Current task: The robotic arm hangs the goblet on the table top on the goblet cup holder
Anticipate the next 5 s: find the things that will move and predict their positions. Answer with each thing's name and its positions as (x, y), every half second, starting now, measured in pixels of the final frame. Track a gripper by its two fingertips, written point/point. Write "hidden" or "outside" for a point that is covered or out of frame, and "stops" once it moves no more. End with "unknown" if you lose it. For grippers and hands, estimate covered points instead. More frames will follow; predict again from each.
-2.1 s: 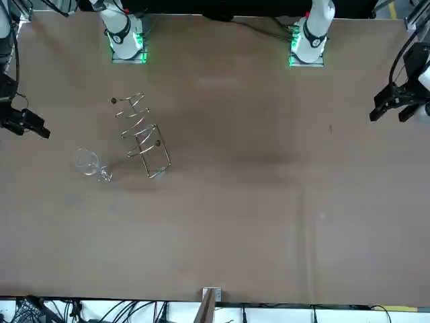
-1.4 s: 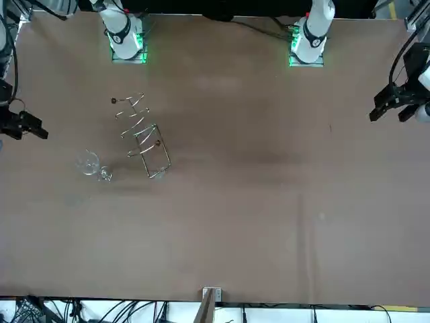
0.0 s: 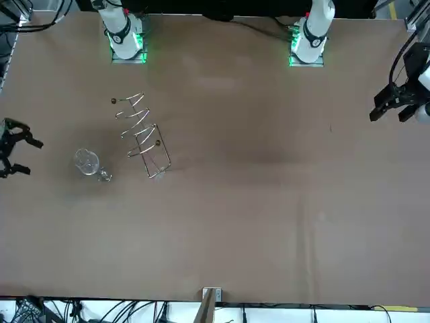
left gripper: (42, 145)/(30, 172) (52, 153)/(42, 179) (65, 162)/(57, 185) (78, 167)/(71, 189) (88, 168)/(83, 190) (91, 166)/(86, 188) (95, 164)/(90, 186) (98, 164)/(93, 185) (100, 165)/(95, 185) (102, 166)/(98, 186) (104, 167)/(99, 187)

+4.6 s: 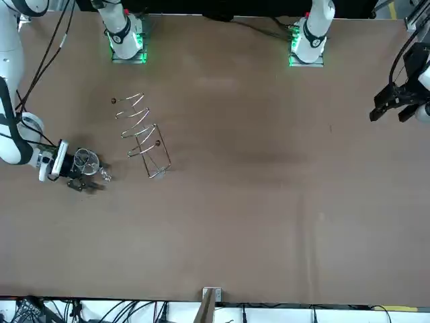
clear glass goblet: (91, 165) (91, 165) (91, 165) (91, 165) (91, 168) (90, 170) (89, 170) (87, 171) (77, 174) (65, 178) (59, 186)
left gripper: (103, 166)/(98, 186) (104, 167)/(99, 187) (105, 168)/(101, 187) (106, 170)/(102, 187) (105, 175)/(103, 185) (105, 179)/(104, 183) (104, 179)/(104, 183) (104, 180)/(103, 184) (90, 183)/(89, 187) (72, 188)/(71, 192) (60, 195)/(59, 200)

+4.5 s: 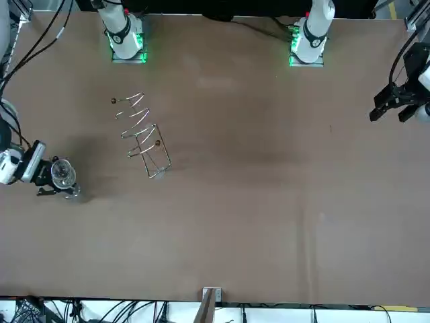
clear glass goblet: (65, 178) (59, 186) (53, 191) (50, 201) (55, 198) (62, 183) (68, 166) (71, 157) (74, 153) (79, 149) (89, 146)
left gripper: (72, 188)/(71, 192) (60, 195)/(59, 200) (48, 193)/(47, 197) (48, 188)/(47, 192) (59, 177)/(58, 180) (66, 159)/(65, 161) (71, 139)/(70, 141) (75, 132)/(74, 132) (79, 130)/(78, 127) (84, 129)/(83, 126) (94, 130)/(93, 127)

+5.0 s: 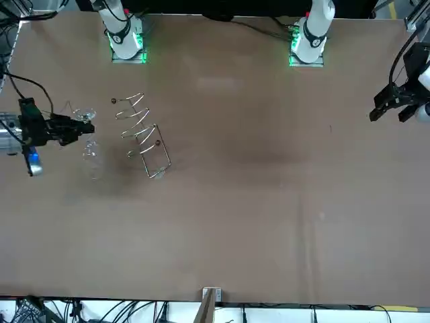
clear glass goblet: (89, 146) (105, 148) (111, 149) (115, 152) (118, 155) (121, 156) (124, 156) (127, 157) stops
left gripper: (94, 130)/(93, 127) (108, 136)/(107, 133) (115, 138)/(114, 134) (120, 140)/(119, 137) (122, 144)/(122, 141) (125, 146)/(125, 142) (129, 146)/(128, 142) (132, 147)/(132, 144) stops

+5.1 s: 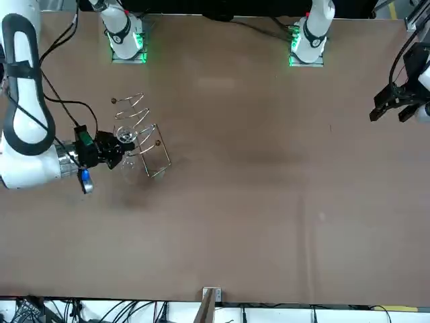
clear glass goblet: (128, 157) (131, 154) (135, 152) (138, 150) (139, 150) (148, 148) (153, 149) (141, 152) stops
left gripper: (134, 147)/(134, 144) (137, 146)/(136, 142) (140, 144)/(140, 141) (145, 141)/(144, 138) (146, 141)/(144, 138) (146, 143)/(139, 134) (144, 147)/(133, 131) (129, 157)/(120, 139) (104, 167)/(93, 152) (79, 177)/(74, 169) (57, 180)/(58, 177)

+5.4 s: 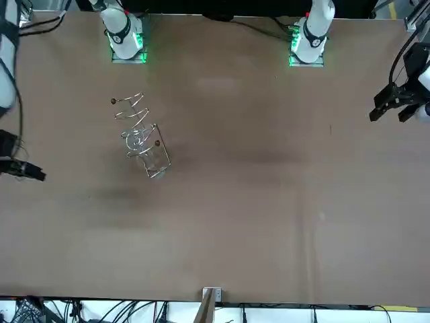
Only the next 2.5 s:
left gripper: (44, 178)/(45, 175) (39, 155)/(41, 152) (40, 138)/(42, 135) (45, 129)/(47, 126) (45, 126)/(48, 123) (46, 125)/(48, 122)

